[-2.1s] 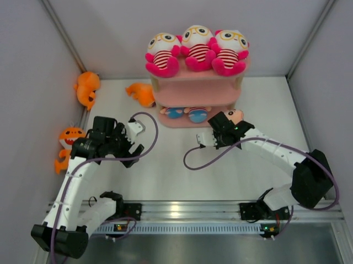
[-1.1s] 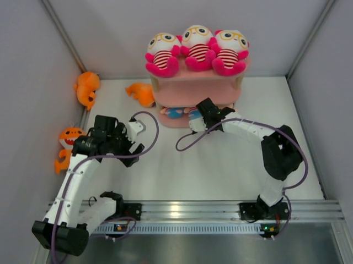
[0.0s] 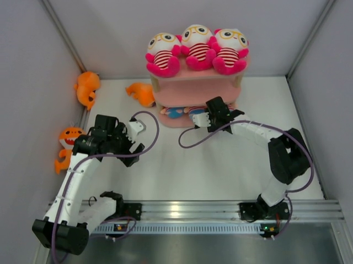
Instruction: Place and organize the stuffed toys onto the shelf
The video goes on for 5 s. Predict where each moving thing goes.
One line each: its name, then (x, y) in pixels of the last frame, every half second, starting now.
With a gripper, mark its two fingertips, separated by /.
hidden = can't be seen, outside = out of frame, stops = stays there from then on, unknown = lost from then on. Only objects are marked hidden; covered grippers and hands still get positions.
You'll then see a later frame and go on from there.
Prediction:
orange shark plush: (70, 147) (70, 147) (70, 147) (70, 147) (70, 147) (70, 147) (71, 143) (76, 121) (83, 110) (89, 107) (88, 106)
robot's left gripper: (125, 145)/(138, 159) (125, 145)/(138, 159) (125, 146)/(138, 160) (124, 146)/(137, 160) (116, 144)/(131, 155) (71, 152)/(89, 153) (67, 160)/(81, 162) (81, 143)/(81, 143) (99, 124)/(99, 124) (105, 123)/(106, 123) (105, 123)/(106, 123)
robot's right gripper: (225, 122)/(223, 110) (221, 126)/(226, 111) (230, 123)/(240, 123) (226, 112)/(233, 114) (233, 109)/(245, 112) (239, 110)/(255, 110) (233, 114)/(249, 111) (218, 122)/(233, 114) (143, 133)/(152, 119) (111, 135)/(121, 122) (106, 131)/(110, 126)

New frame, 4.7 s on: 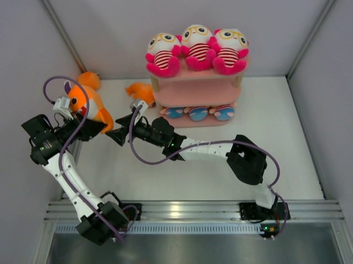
orange shark plush: (89, 107) (88, 106) (92, 107) (107, 111) (125, 116) (144, 120) (181, 131) (201, 106) (213, 95) (222, 90) (226, 87)
robot's left gripper: (105, 123)/(106, 123) (105, 123)/(106, 123) (107, 124)/(108, 124) (109, 123)/(109, 123) (107, 123)/(109, 123) (103, 125)/(113, 124) (100, 127)/(113, 126) stops
robot's right gripper: (106, 133)/(115, 122) (107, 129)/(108, 128) (111, 130)/(111, 130) (109, 131)/(115, 123) (109, 129)/(110, 128) (146, 139)/(146, 139) (184, 149)/(185, 149) (200, 123)/(200, 123) (210, 108)/(210, 108) (219, 99)/(221, 102) (227, 94)/(230, 98)

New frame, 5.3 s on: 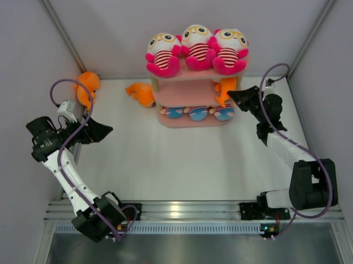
orange shark plush: (226, 85) (216, 84) (219, 85) (222, 86) stops
orange shark plush: (144, 94) (144, 94) (144, 94) (144, 94) (144, 94) (144, 94) (144, 94) (145, 94) (146, 95) (134, 112) (133, 133)
robot's left gripper: (99, 129)/(112, 127) (99, 129)/(112, 127) (99, 129)/(112, 128) (99, 129)/(112, 128) (91, 133)/(107, 132) (112, 110)/(127, 114) (128, 94)/(142, 95) (134, 97)/(148, 95) (146, 98)/(146, 98) (131, 115)/(131, 115) (122, 153)/(122, 153)
robot's right gripper: (229, 92)/(230, 93) (215, 92)/(215, 92) (215, 96)/(215, 97) (224, 88)/(227, 93) (227, 87)/(233, 92) (236, 88)/(245, 91) (245, 91)/(256, 94) (250, 94)/(261, 97) (250, 94)/(261, 96) (241, 96)/(252, 95) (194, 118)/(205, 111)

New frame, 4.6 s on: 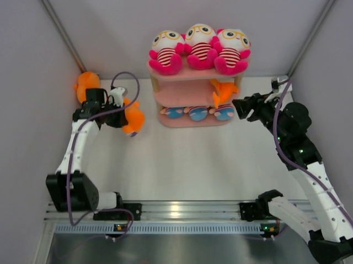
orange shark plush: (131, 117) (134, 139) (143, 143) (156, 136) (170, 128) (184, 112) (188, 96) (192, 91) (197, 92) stops
robot's left gripper: (127, 123)/(127, 123) (122, 159)/(122, 159) (123, 166)/(123, 166) (124, 167)/(124, 168) (120, 159)/(129, 178) (118, 157)/(131, 172) (118, 153)/(131, 169) (119, 147)/(132, 162) (119, 141)/(131, 154) (118, 140)/(131, 153) (101, 122)/(119, 130)
robot's right gripper: (233, 99)/(244, 97) (173, 126)/(184, 117) (129, 136)/(140, 125) (133, 146)/(134, 144) (160, 133)/(160, 131) (181, 113)/(181, 112) (180, 99)/(179, 99) (186, 96)/(186, 96) (195, 99)/(194, 97) (198, 106)/(193, 93) (192, 116)/(186, 101)

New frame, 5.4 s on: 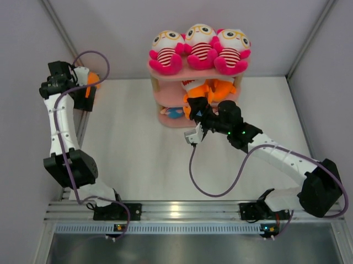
orange shark plush: (87, 89) (87, 89) (87, 89) (88, 89) (100, 94) (121, 104) (139, 113) (128, 122) (143, 132) (145, 148) (145, 146)
robot's left gripper: (71, 105)/(91, 109) (76, 103)/(92, 103) (79, 107)/(94, 105) (85, 104)/(93, 102) (93, 107)/(93, 107) (118, 111)/(118, 111) (130, 135)/(130, 135) (134, 143)/(134, 144) (125, 138)/(139, 151) (122, 126)/(136, 140) (123, 129)/(137, 145)
robot's right gripper: (193, 116)/(187, 100) (191, 113)/(191, 93) (186, 118)/(186, 97) (187, 116)/(187, 95) (181, 115)/(186, 92) (159, 113)/(173, 96) (148, 118)/(161, 107) (132, 118)/(137, 114) (152, 122)/(153, 121) (143, 154)/(144, 153) (145, 146)/(145, 145)

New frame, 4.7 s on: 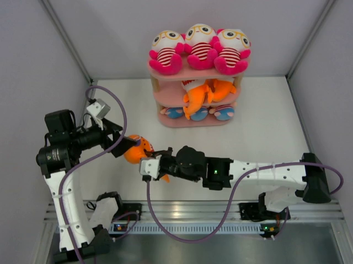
orange shark plush: (143, 155) (144, 144) (142, 148) (140, 146) (143, 137) (149, 123) (167, 100) (175, 94) (178, 88) (175, 86) (172, 86)
robot's left gripper: (123, 128)/(136, 141) (124, 130)/(137, 147) (133, 140)/(133, 141) (131, 134)/(132, 135) (130, 135)/(131, 135) (117, 127)/(132, 135) (104, 122)/(122, 128) (126, 107)/(139, 118) (137, 104)/(149, 110) stops
robot's right gripper: (143, 154)/(143, 153) (145, 142)/(146, 141) (144, 155)/(146, 139) (148, 167)/(157, 145) (149, 157)/(152, 153) (172, 131)/(173, 130) (193, 101)/(193, 100) (194, 100)/(195, 99) (198, 94)/(198, 93) (193, 91)/(194, 89) (177, 101)/(181, 95)

